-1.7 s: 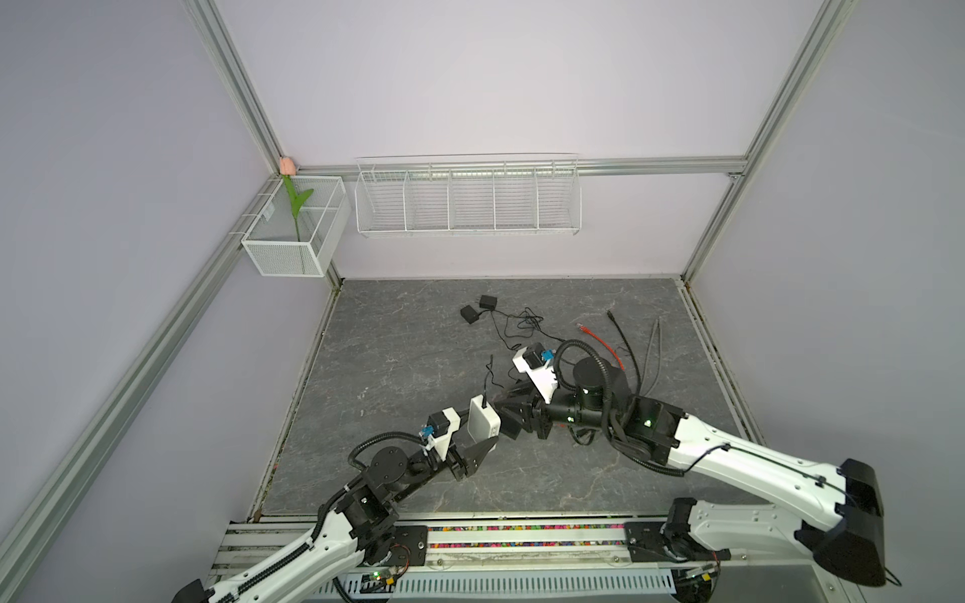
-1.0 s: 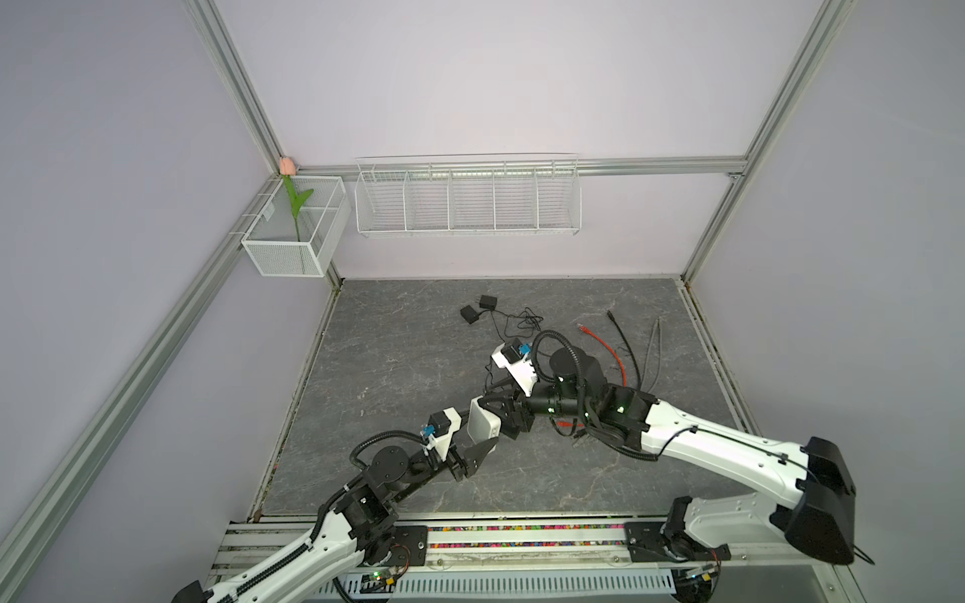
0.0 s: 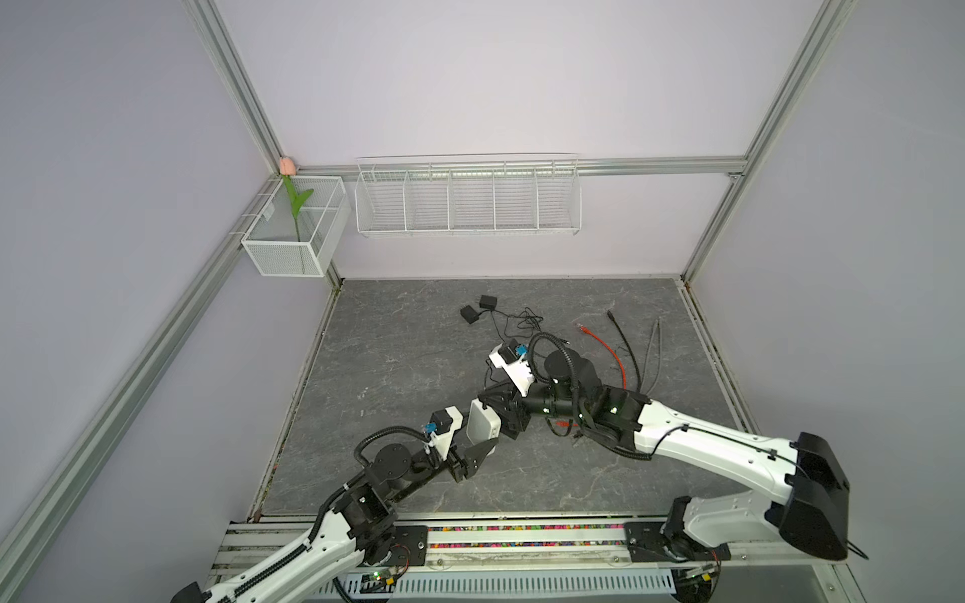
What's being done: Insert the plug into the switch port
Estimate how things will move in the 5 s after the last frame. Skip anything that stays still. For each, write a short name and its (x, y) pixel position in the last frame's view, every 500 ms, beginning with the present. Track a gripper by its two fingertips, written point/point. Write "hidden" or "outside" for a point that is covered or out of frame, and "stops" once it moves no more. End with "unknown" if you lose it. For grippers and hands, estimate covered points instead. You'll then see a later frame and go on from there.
small white network switch: (482, 422) (481, 423) (479, 424) (476, 424) (475, 422) (474, 419) (473, 416) (475, 411) (475, 406) (468, 399) (466, 399)
flat black network switch: (516, 410) (516, 410) (516, 410) (516, 410) (516, 410) (516, 410) (516, 410) (516, 410) (516, 410) (517, 407) (517, 390)
left gripper: (472, 425)/(498, 439) (471, 425)/(495, 439) (469, 425)/(493, 440) (467, 425)/(491, 438) (466, 423)/(490, 436) (465, 420)/(490, 433) (465, 416)/(490, 431) (464, 412)/(491, 427) (463, 407)/(490, 421) (456, 402)/(481, 410) (454, 402)/(478, 409)
right gripper: (478, 396)/(484, 406) (477, 396)/(483, 404) (475, 396)/(481, 404) (473, 396)/(479, 404) (470, 398)/(477, 406) (468, 400)/(475, 408) (466, 402)/(474, 410) (493, 414)/(504, 425) (517, 426)/(532, 440) (498, 421)/(522, 439) (496, 411)/(520, 424)

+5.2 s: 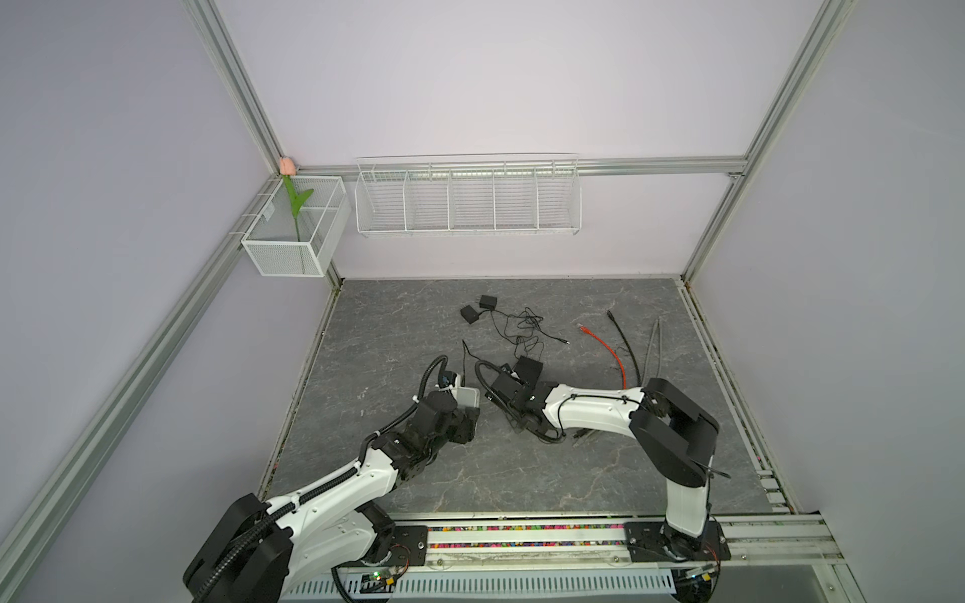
small white network switch: (467, 401) (475, 413) stops
flat black network switch: (523, 378) (534, 360) stops
left gripper: (455, 404)/(480, 410) (463, 412)/(485, 413) (472, 408)/(488, 415) (480, 404)/(490, 417) (486, 402)/(491, 420) (480, 408)/(486, 425) (475, 413)/(482, 430) (475, 413)/(482, 430) (475, 413)/(482, 430) (480, 411)/(485, 428) (501, 397)/(499, 414)
right gripper: (505, 401)/(529, 412) (517, 380)/(541, 387) (528, 383)/(553, 398) (539, 385)/(564, 409) (548, 390)/(573, 419) (552, 405)/(571, 425) (556, 419)/(570, 431) (554, 421)/(567, 429) (553, 419)/(562, 425) stops

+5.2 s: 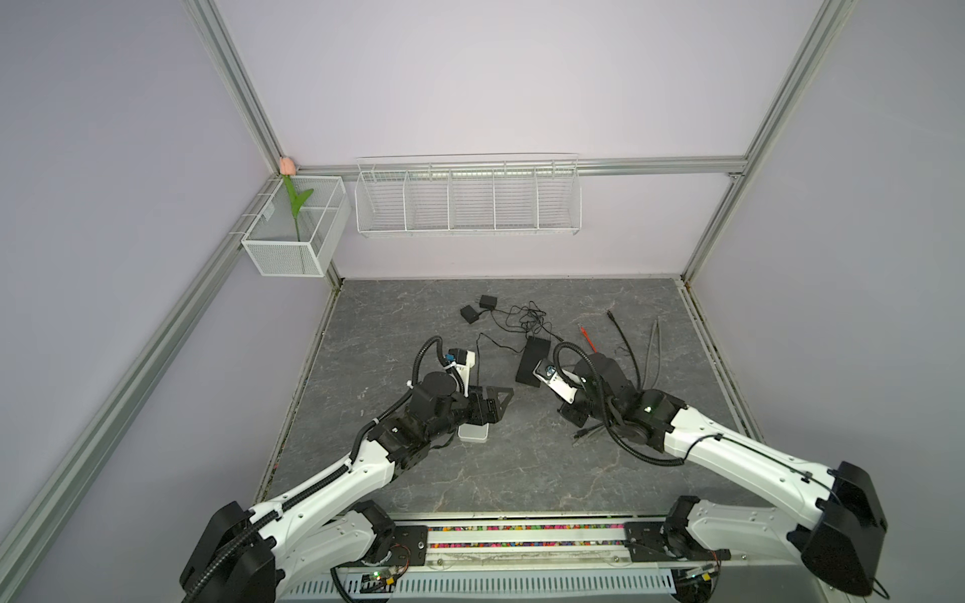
red ethernet cable: (594, 383) (587, 384) (582, 386) (579, 387) (574, 389) (571, 399) (573, 404) (574, 404) (577, 397) (580, 393) (577, 412)
left gripper: (511, 390)/(505, 407) (520, 387)/(511, 403) (526, 390)/(519, 403) (526, 393)/(522, 404) (525, 396)/(522, 404) (526, 390)/(520, 403) (520, 396)/(514, 412) (524, 398)/(518, 412) (503, 383)/(497, 401) (468, 375)/(464, 394) (458, 403)/(460, 418)
right gripper: (559, 412)/(565, 418) (552, 416)/(558, 422) (544, 419)/(550, 425) (538, 421)/(544, 427) (526, 412)/(535, 422) (543, 399)/(574, 418) (535, 418)/(559, 428) (529, 414)/(539, 422) (530, 402)/(535, 408) (525, 402)/(531, 408) (507, 443)/(513, 449)

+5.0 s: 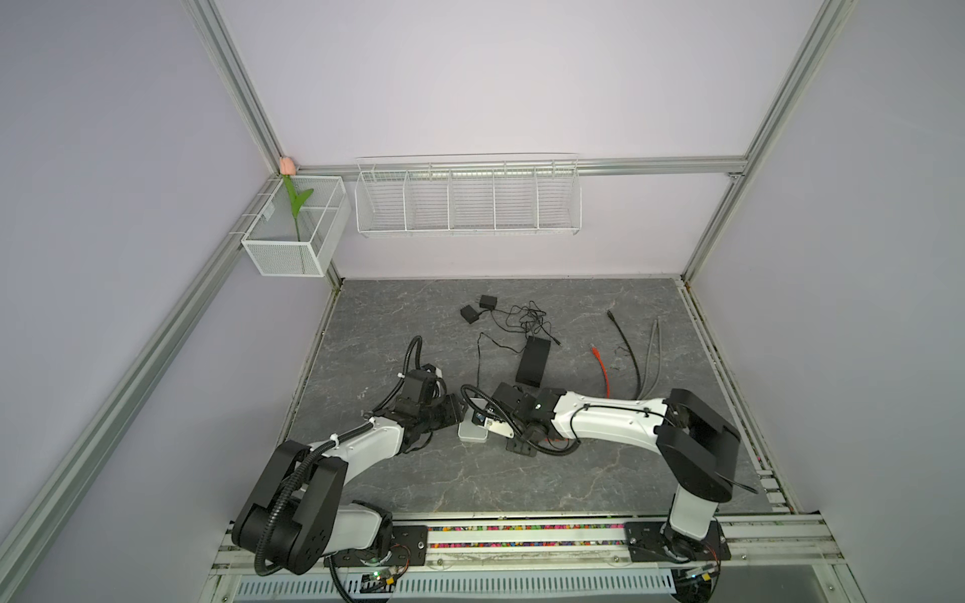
red ethernet cable: (577, 412) (564, 412) stops
left gripper: (458, 403)/(460, 418) (464, 410)/(463, 427) (466, 415)/(463, 431) stops

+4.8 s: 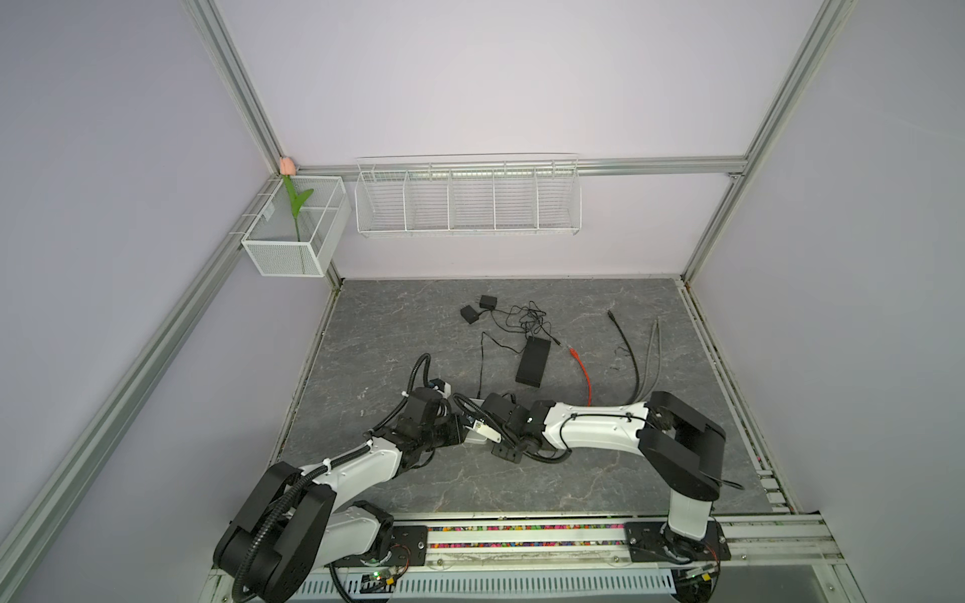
right gripper: (492, 445)/(498, 451) (488, 439)/(495, 445) (492, 442)/(498, 448) (493, 445)/(499, 451) (492, 441)/(498, 447) (491, 438)/(497, 444) (489, 432)/(495, 438) (487, 427)/(493, 433) stops

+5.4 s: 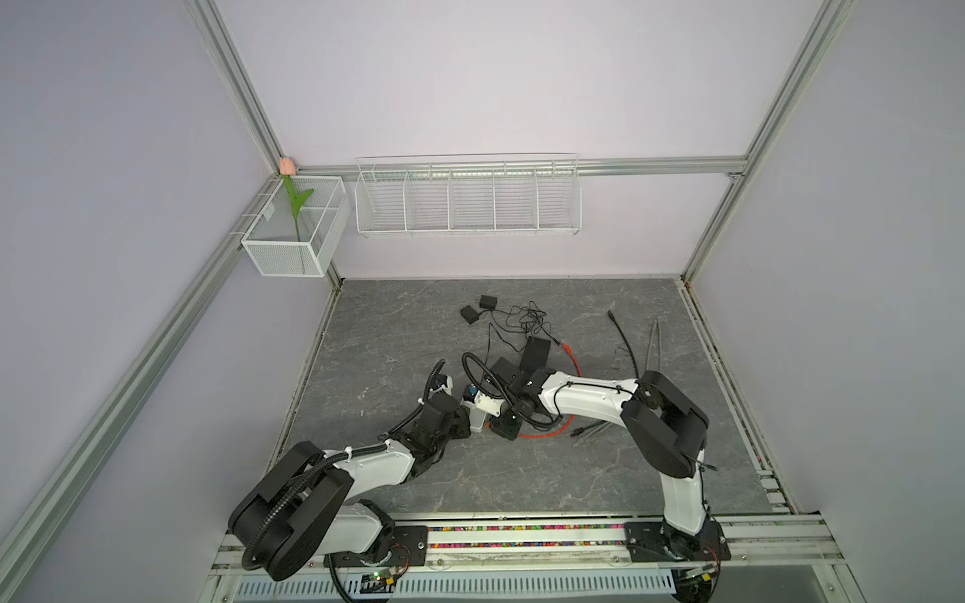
small white network switch: (477, 412) (470, 430) (463, 437) (465, 435) (470, 433) (475, 432) (482, 433) (486, 428) (480, 421) stops
left gripper: (469, 418)/(469, 434) (464, 436)/(463, 454) (458, 441)/(457, 460) (463, 440)/(459, 460) (470, 438)/(463, 458) (477, 436)/(467, 455) (478, 431)/(470, 448) (475, 424)/(469, 441) (471, 420)/(467, 438) stops
right gripper: (488, 424)/(495, 430) (492, 448)/(498, 455) (489, 456)/(496, 463) (493, 456)/(500, 463) (499, 455)/(505, 462) (504, 455)/(510, 463) (505, 457)/(511, 464) (501, 456)/(507, 463) (494, 452)/(500, 458) (491, 445)/(497, 451) (492, 439)/(498, 445)

